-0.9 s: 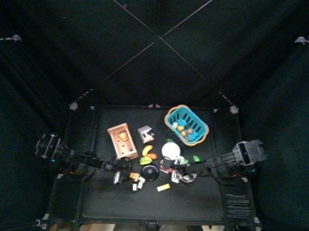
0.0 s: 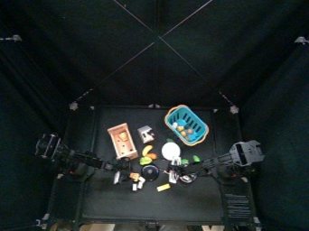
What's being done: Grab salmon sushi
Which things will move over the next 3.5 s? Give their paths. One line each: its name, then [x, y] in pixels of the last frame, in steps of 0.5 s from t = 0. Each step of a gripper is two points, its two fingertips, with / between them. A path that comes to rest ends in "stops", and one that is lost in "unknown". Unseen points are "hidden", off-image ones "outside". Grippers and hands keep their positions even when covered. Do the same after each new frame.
robot's right gripper: [165, 171]/[165, 169] [164, 171]/[165, 169] [166, 168]/[166, 166] [170, 166]/[171, 165] [167, 176]/[170, 167] [163, 175]/[166, 166] [162, 175]/[165, 167] [160, 175]/[163, 167]

